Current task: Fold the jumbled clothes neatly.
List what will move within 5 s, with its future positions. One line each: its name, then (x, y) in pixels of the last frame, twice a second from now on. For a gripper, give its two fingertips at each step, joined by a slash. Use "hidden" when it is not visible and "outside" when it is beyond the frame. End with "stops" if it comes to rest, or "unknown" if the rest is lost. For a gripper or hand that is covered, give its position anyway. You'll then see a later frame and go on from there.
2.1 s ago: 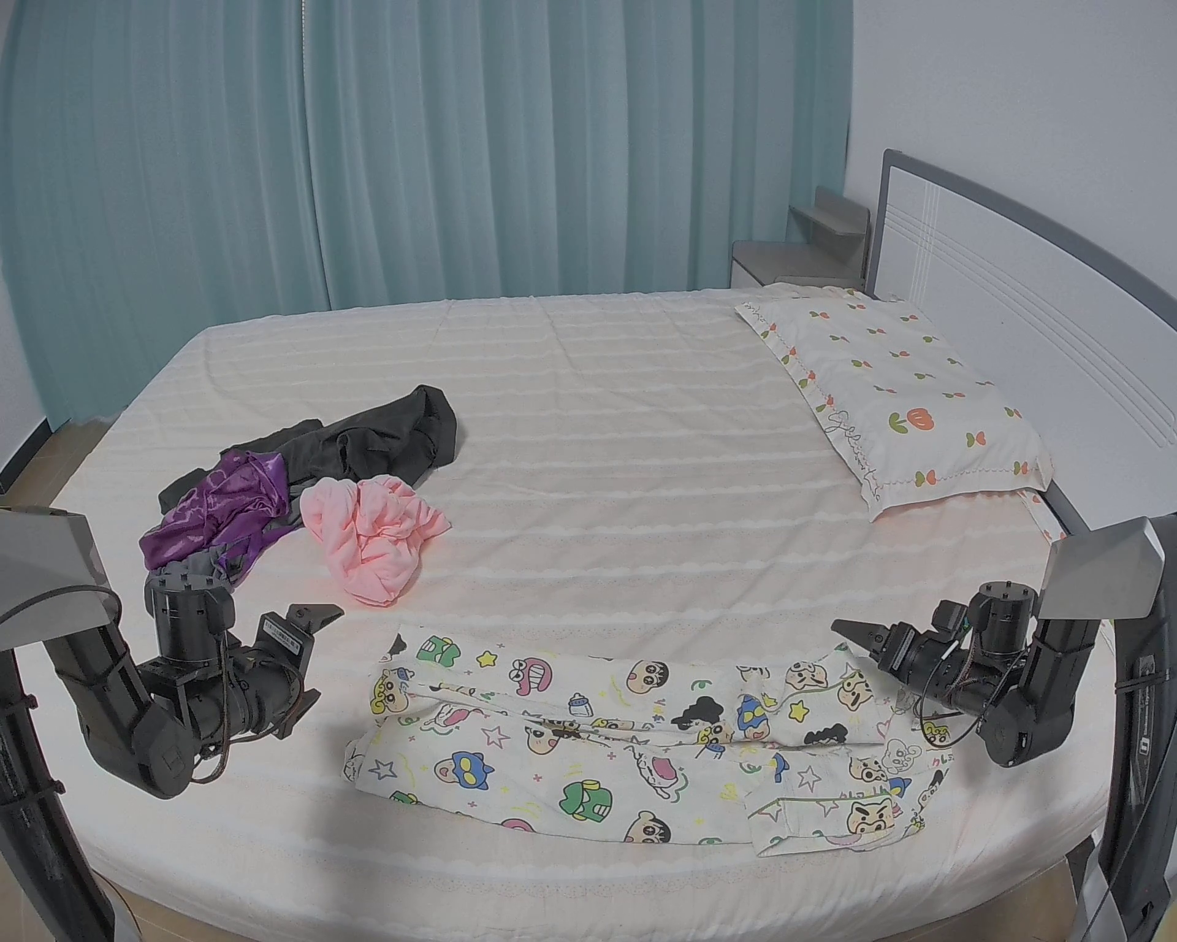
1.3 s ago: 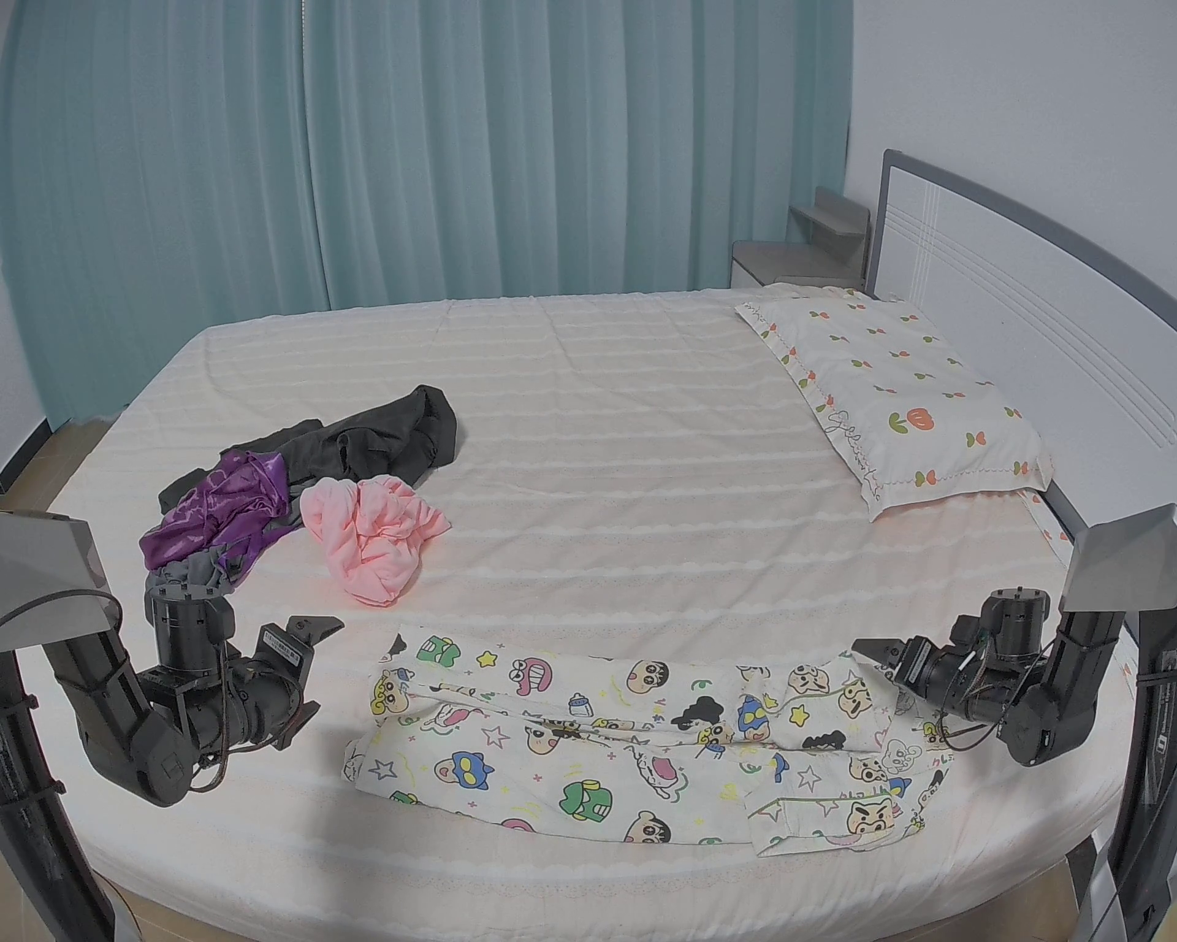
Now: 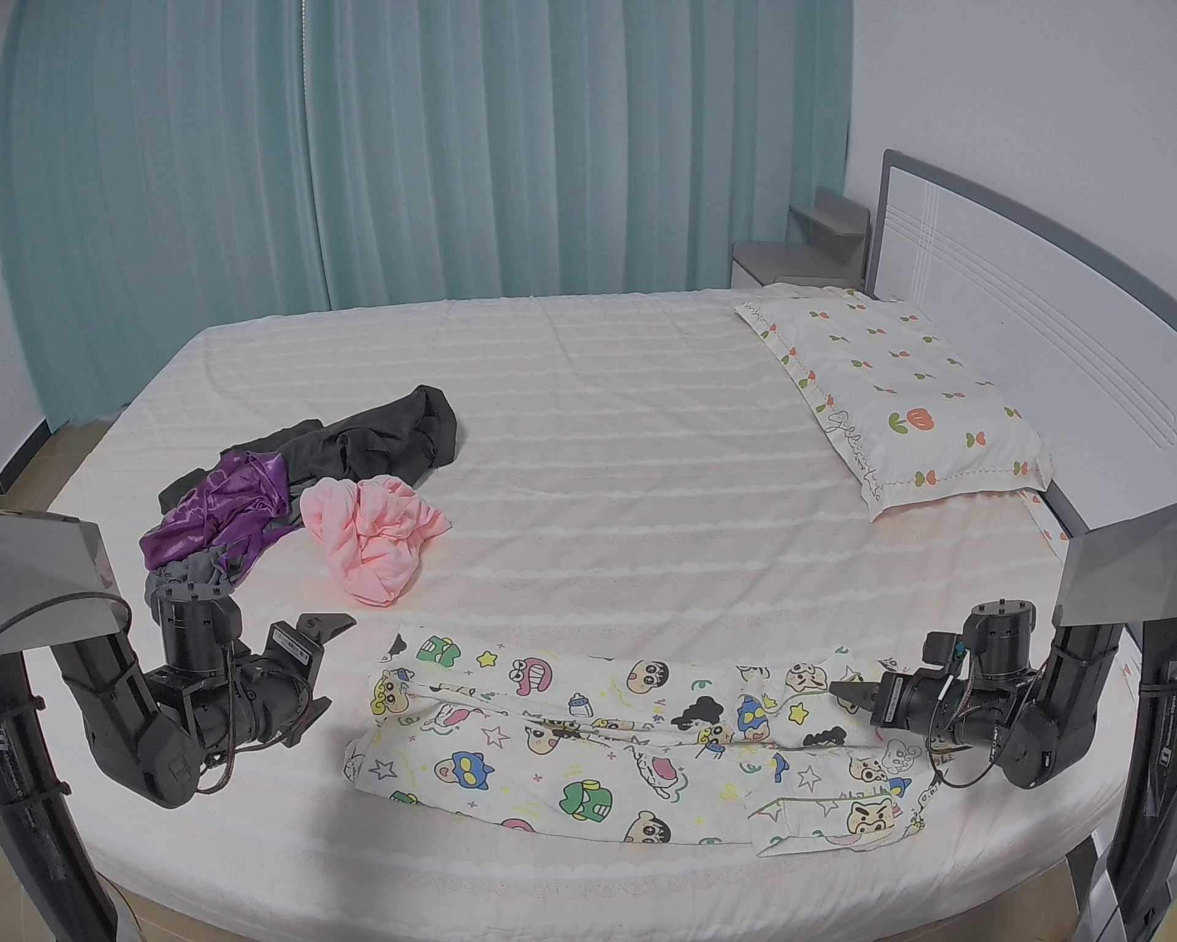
robot's right gripper: (839, 686)/(866, 690) (874, 704)/(877, 704) (890, 726)/(893, 726) (876, 702)/(931, 701) (806, 655)/(867, 647) (728, 677)/(793, 659) (753, 675)/(764, 672) (745, 660)/(749, 659) (718, 636)/(791, 623) (753, 664)/(820, 673) (751, 666)/(812, 678)

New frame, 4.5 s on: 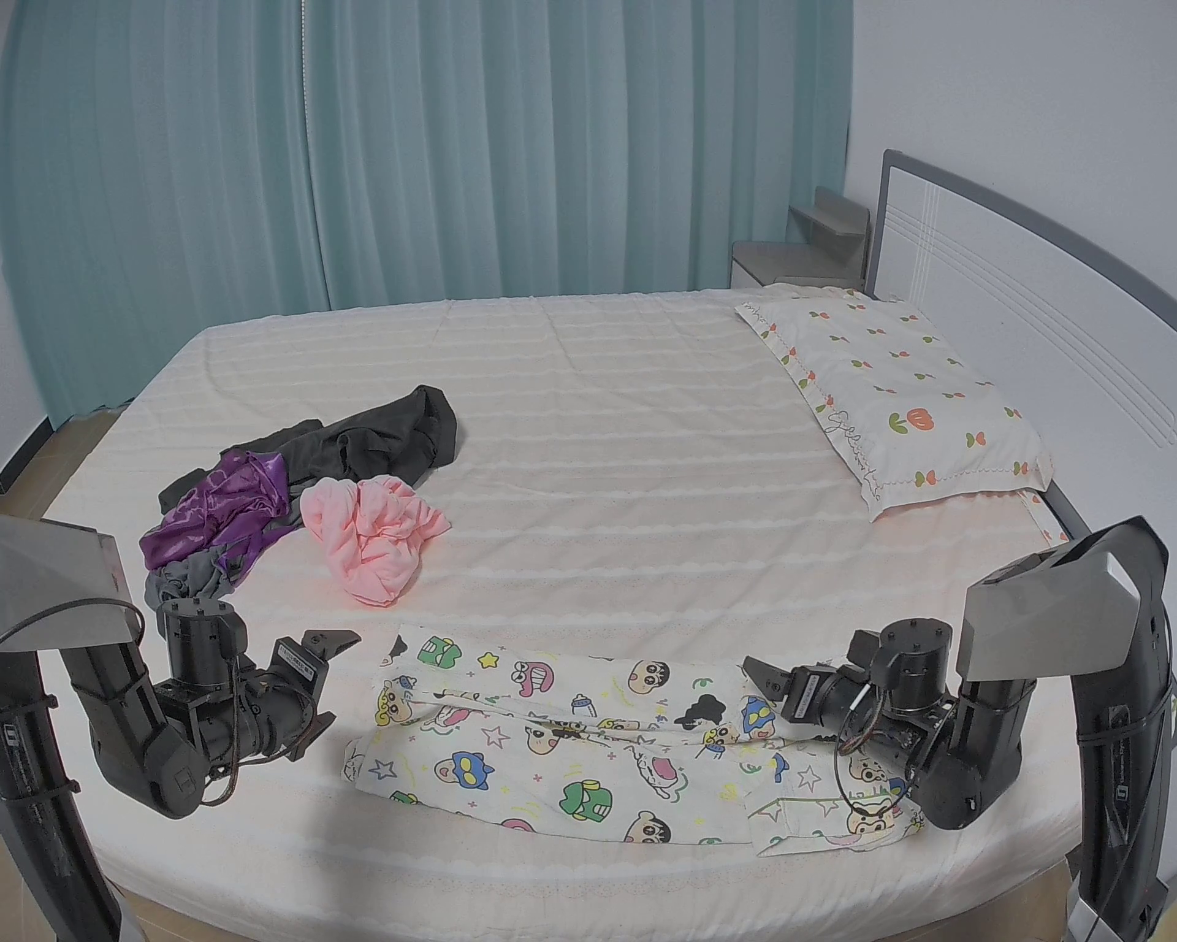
robot's left gripper: (332, 714)/(356, 640) (332, 715)/(356, 642) (343, 716)/(371, 643) (363, 713)/(417, 658) (364, 673)/(434, 651) (373, 691)/(440, 674) (410, 683)/(413, 682) (419, 641)/(422, 640) (415, 653)/(434, 649) (374, 655)/(438, 641) (362, 687)/(426, 684)
robot's right gripper: (753, 664)/(820, 673) (751, 666)/(812, 678) (789, 645)/(851, 664) (837, 633)/(889, 671) (835, 656)/(885, 693) (824, 676)/(876, 710) (819, 684)/(872, 717) (813, 698)/(868, 729) (811, 706)/(866, 736) stops

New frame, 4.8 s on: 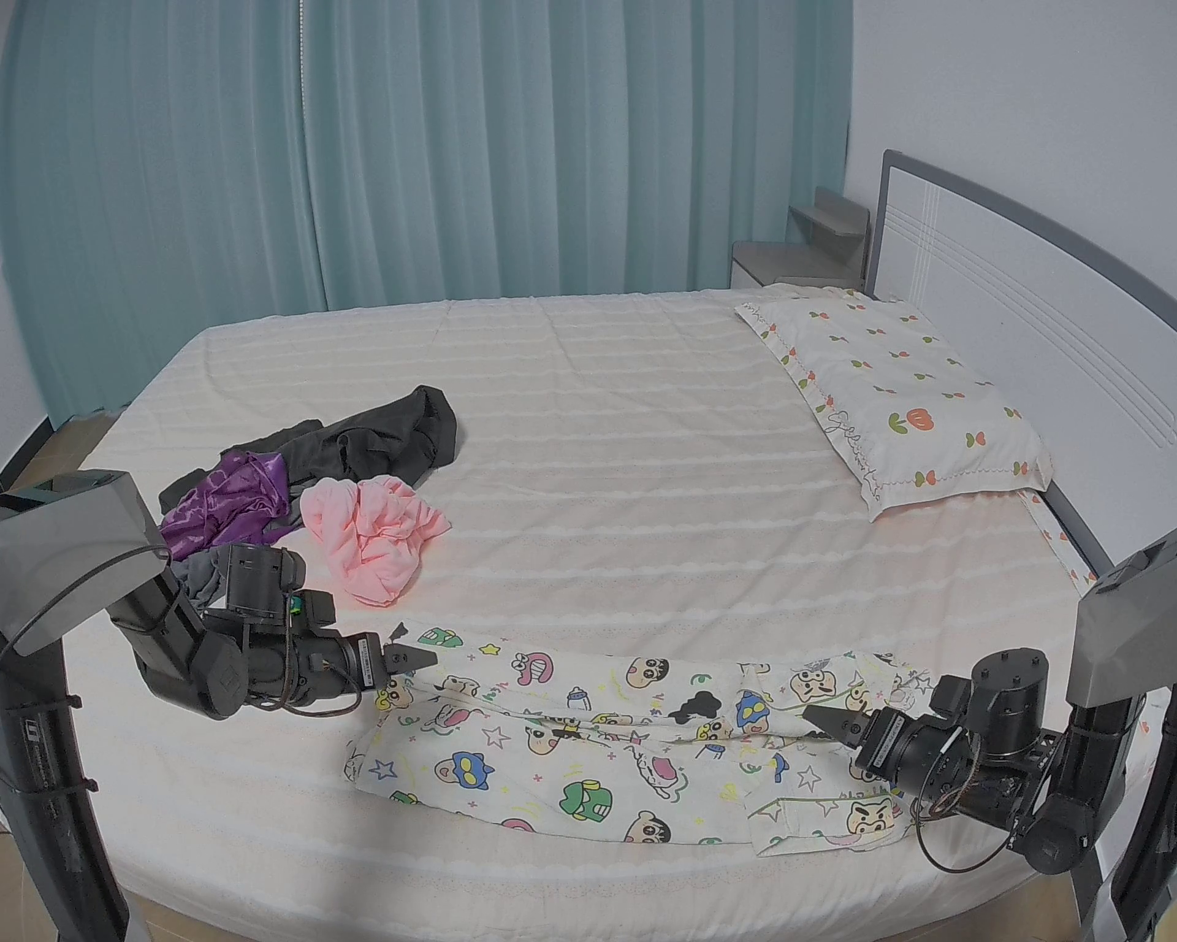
robot's left gripper: (366, 675)/(430, 663) (365, 695)/(429, 696) (394, 692)/(397, 692) (381, 667)/(384, 667) (375, 646)/(377, 646) (383, 649)/(385, 650) stops
robot's right gripper: (810, 710)/(866, 740) (808, 713)/(864, 742) (805, 716)/(862, 745) (804, 719)/(862, 748) (804, 719)/(862, 748) (813, 704)/(870, 734) (835, 686)/(890, 716) (817, 693)/(871, 716) (813, 695)/(869, 714) (853, 703)/(856, 704) (884, 696)/(886, 697)

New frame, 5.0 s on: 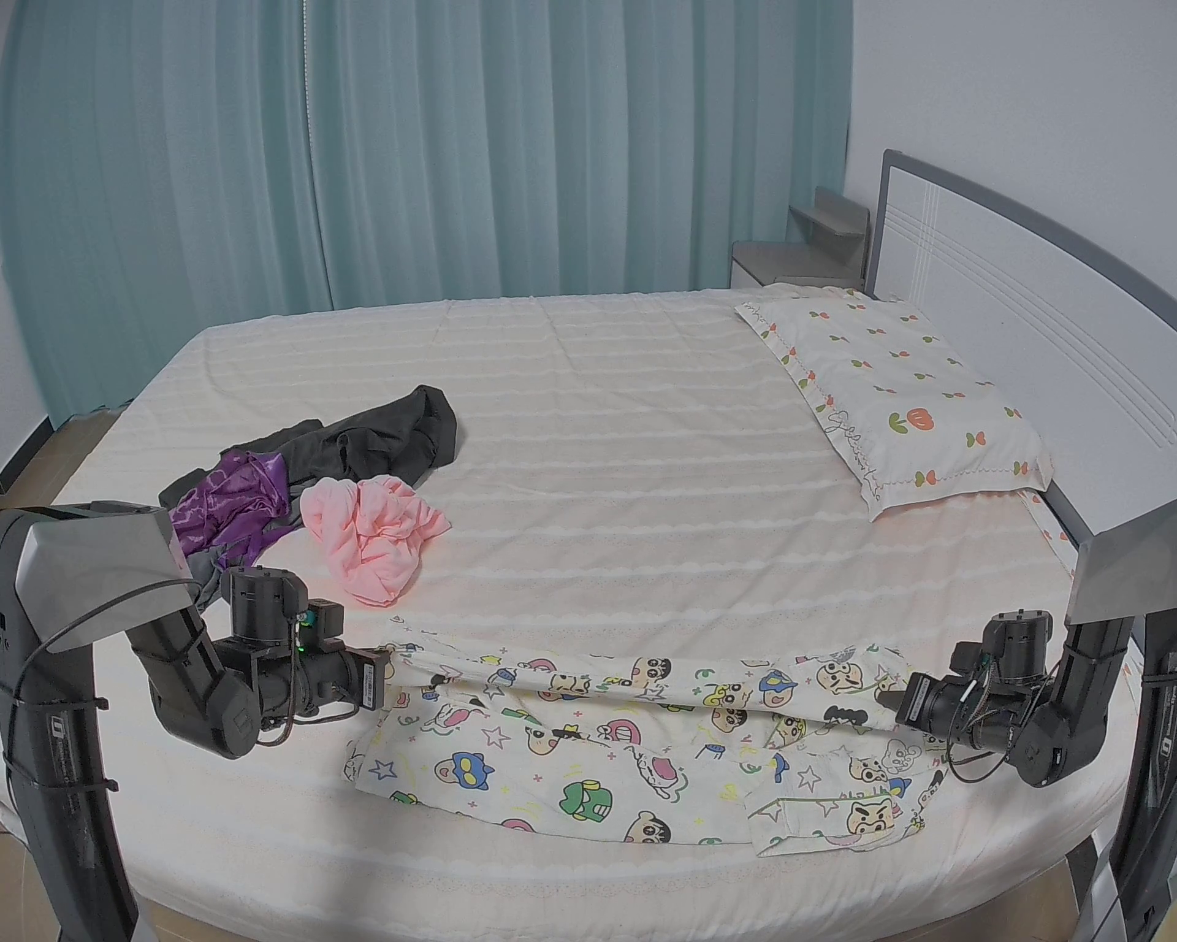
white cartoon-print garment: (649, 738) (651, 741) (653, 744) (653, 745) (653, 745) (653, 745) (652, 745) (636, 743) (568, 734) (500, 725) (418, 710)
robot's left gripper: (381, 655)/(383, 656) (382, 679)/(386, 681) (333, 704)/(404, 726) (303, 683)/(372, 683) (371, 677)/(442, 675) (384, 706)/(455, 715) (400, 706)/(454, 711) (418, 704)/(423, 705) (371, 673)/(376, 672) (274, 645)/(278, 645) (147, 606)/(151, 605)
robot's right gripper: (884, 696)/(886, 697) (889, 719)/(891, 719) (869, 725)/(922, 736) (898, 712)/(948, 732) (900, 700)/(945, 721) (887, 713)/(934, 731) stops

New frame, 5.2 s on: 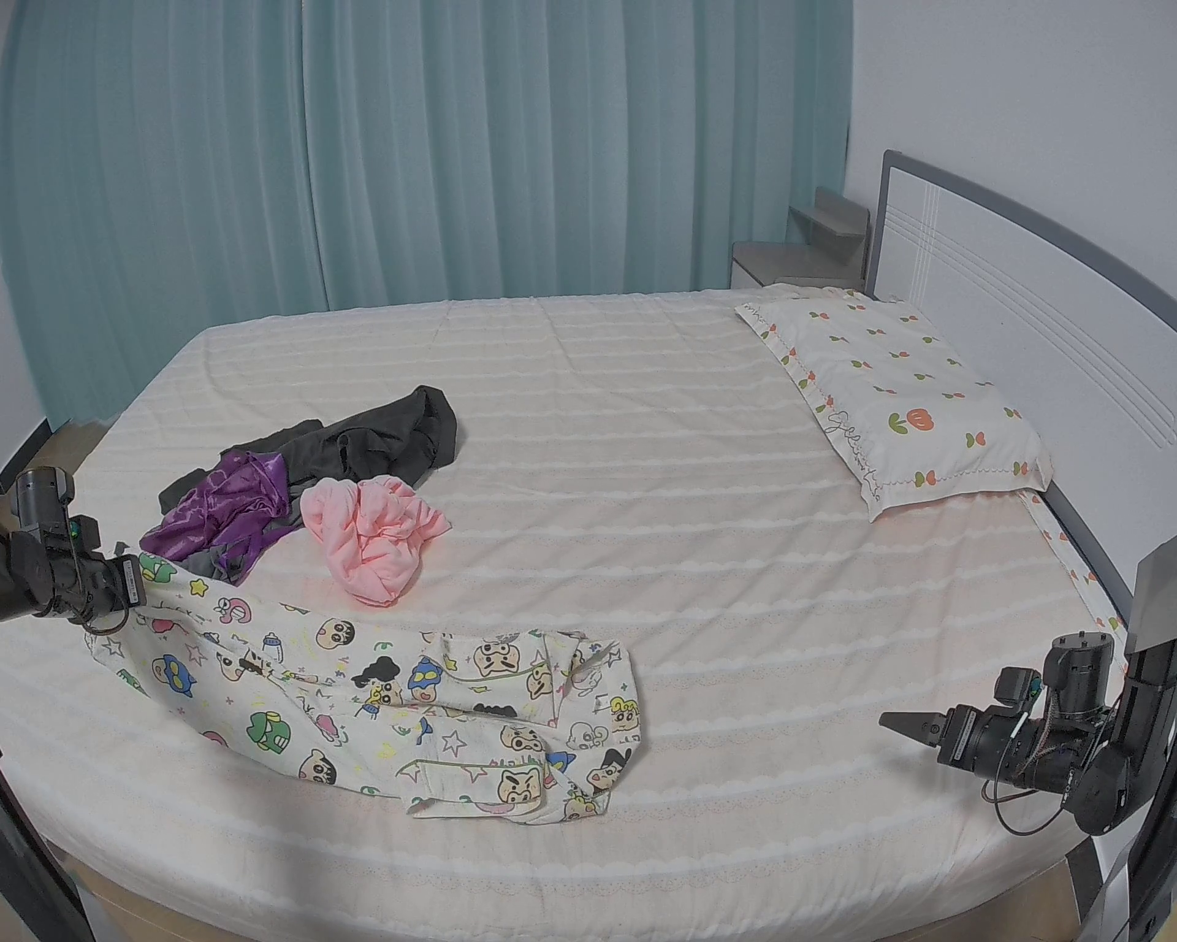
white cartoon-print garment: (377, 701) (394, 705) (458, 708) (472, 715) (486, 722) (497, 724) (500, 710) (503, 696) (504, 685) (559, 685) (622, 686)
robot's left gripper: (140, 590)/(144, 589) (259, 584)/(265, 584) (439, 615)/(446, 615) (531, 639)/(538, 638) (510, 653)/(600, 641) (495, 645)/(589, 611) (431, 672)/(523, 620) (402, 719)/(475, 646) (409, 702)/(474, 628) (396, 698)/(456, 622) (392, 702)/(450, 624)
robot's right gripper: (885, 717)/(932, 735) (884, 717)/(931, 735) (880, 721)/(928, 738) (879, 723)/(926, 740) (878, 724)/(926, 741) (878, 725)/(926, 742) (879, 724)/(927, 741) (877, 724)/(926, 741) (876, 724)/(925, 741) (876, 715)/(927, 730) (834, 684)/(891, 693)

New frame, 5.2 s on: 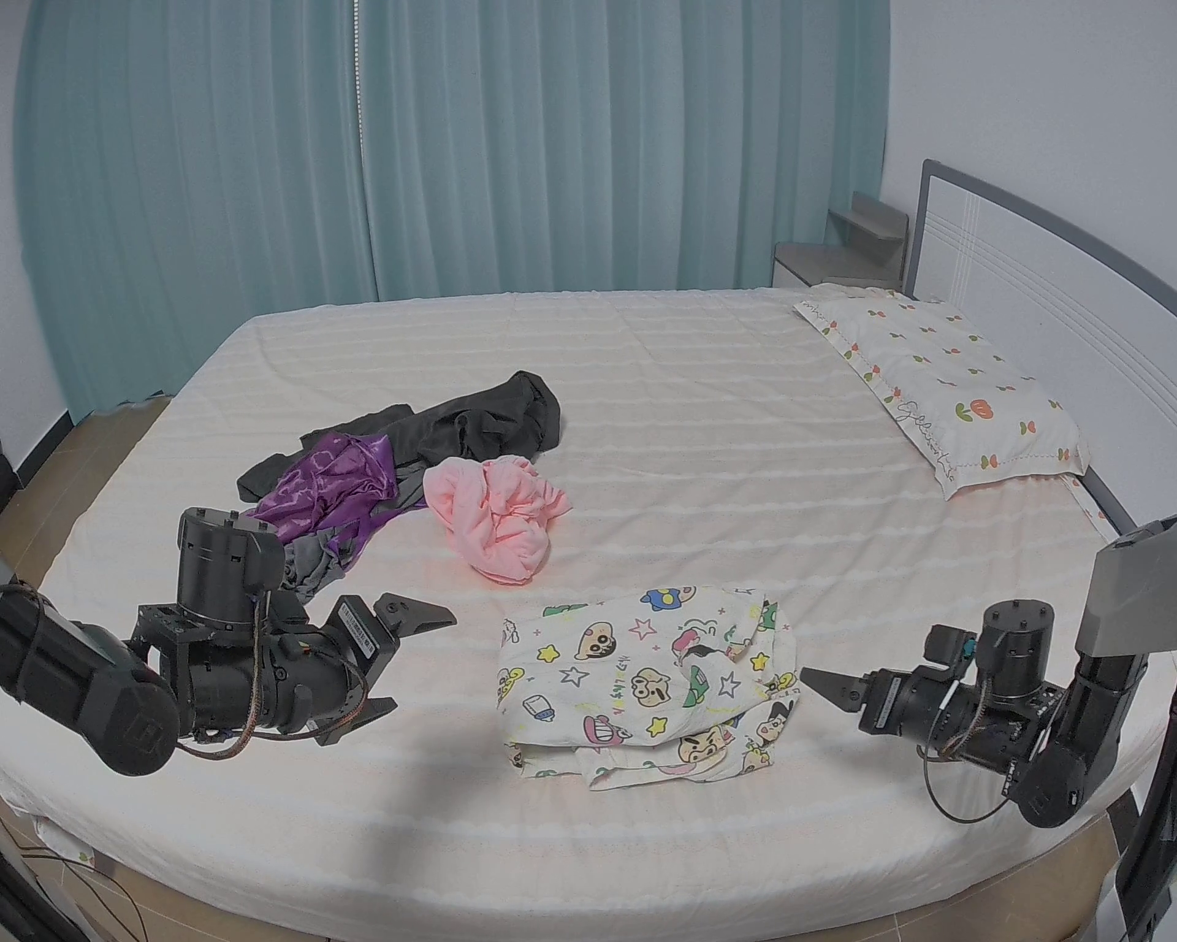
white cartoon-print garment: (647, 686) (662, 710) (664, 719) stops
robot's left gripper: (393, 702)/(449, 621) (399, 705)/(452, 625) (400, 714)/(455, 636) (401, 719)/(456, 643) (401, 721)/(456, 644) (402, 725)/(458, 649) (401, 728)/(457, 652) (402, 730)/(458, 654) stops
robot's right gripper: (798, 670)/(858, 678) (708, 671)/(779, 674) (694, 690)/(773, 671) (730, 693)/(743, 689) (776, 723)/(780, 723) (774, 744)/(815, 744) (758, 726)/(839, 733) (764, 749)/(842, 756) (803, 776)/(881, 781) (784, 703)/(861, 713) (809, 725)/(884, 727)

